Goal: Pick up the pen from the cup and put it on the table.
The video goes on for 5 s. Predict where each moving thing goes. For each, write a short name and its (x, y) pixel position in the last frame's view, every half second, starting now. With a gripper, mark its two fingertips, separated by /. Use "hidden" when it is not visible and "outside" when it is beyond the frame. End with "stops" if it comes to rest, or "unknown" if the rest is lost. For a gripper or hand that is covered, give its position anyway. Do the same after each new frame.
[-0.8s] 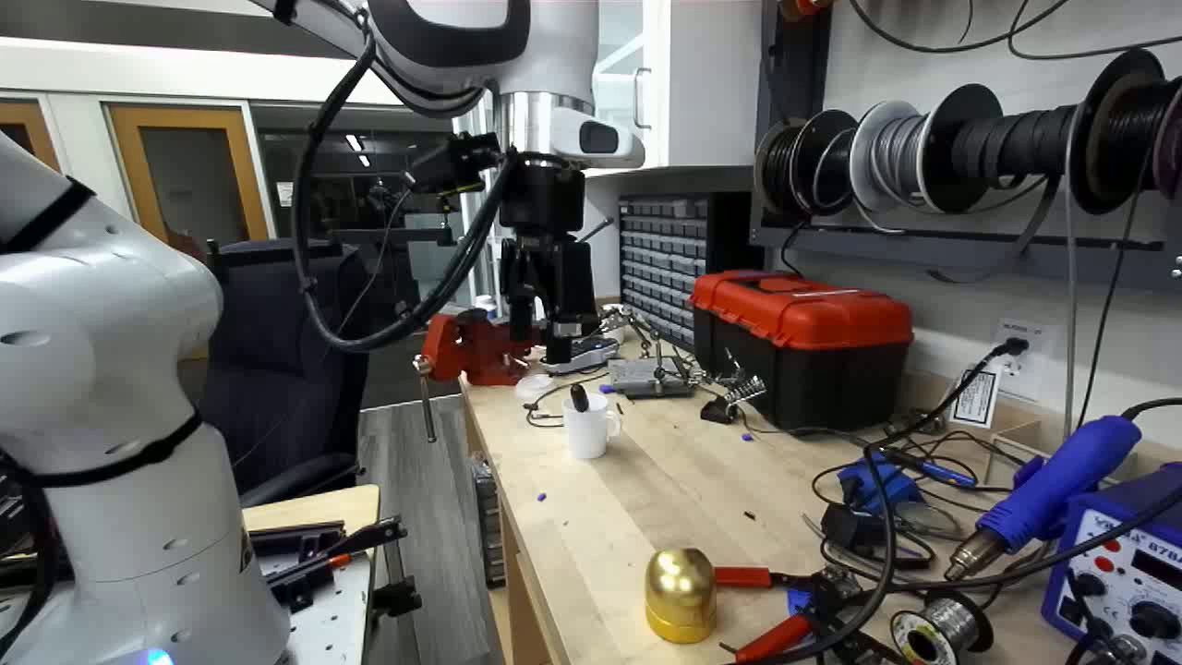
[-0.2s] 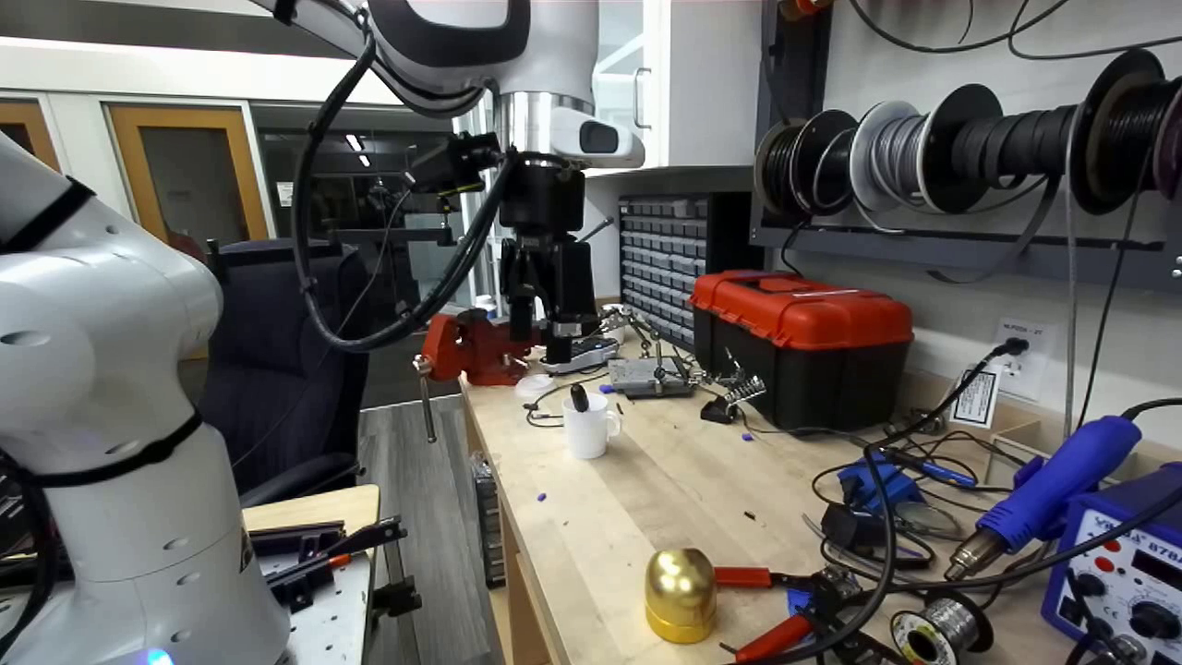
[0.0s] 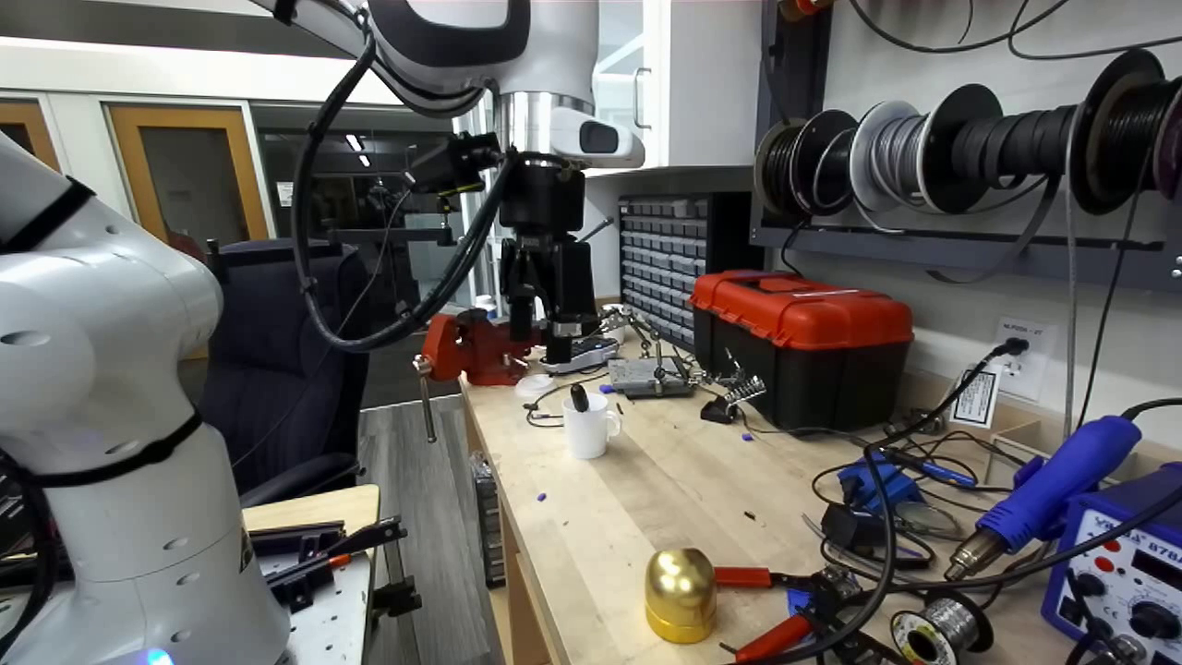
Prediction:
gripper: (558, 362)/(522, 342) (558, 363)/(522, 344) (592, 383)/(549, 366) (623, 388)/(576, 373) (628, 390)/(585, 372) (614, 375)/(574, 357) (597, 372)/(557, 355) (593, 387)/(554, 369) (592, 401)/(553, 381) (598, 408)/(558, 388) (607, 414)/(565, 394)

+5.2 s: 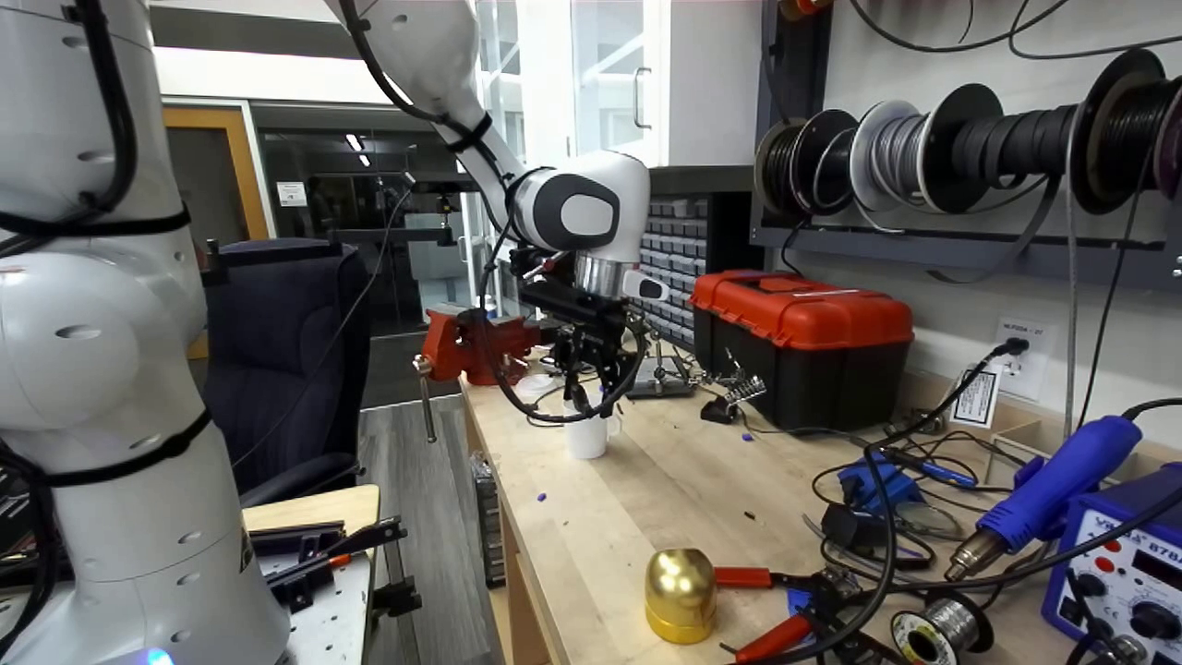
black and grey marker pen: (587, 417) (599, 419) (597, 418) (600, 397) (609, 371) (642, 363) (685, 382) (711, 413) (717, 441) (712, 460) (706, 479)
gripper: (605, 415)/(571, 398) (597, 412)/(583, 405) (591, 409)/(579, 404) (594, 391)/(582, 387) (604, 364)/(591, 362) (636, 351)/(621, 350) (680, 375)/(665, 374) (708, 414)/(693, 411) (716, 446)/(701, 442) (722, 468)/(707, 463) (701, 492)/(668, 475)

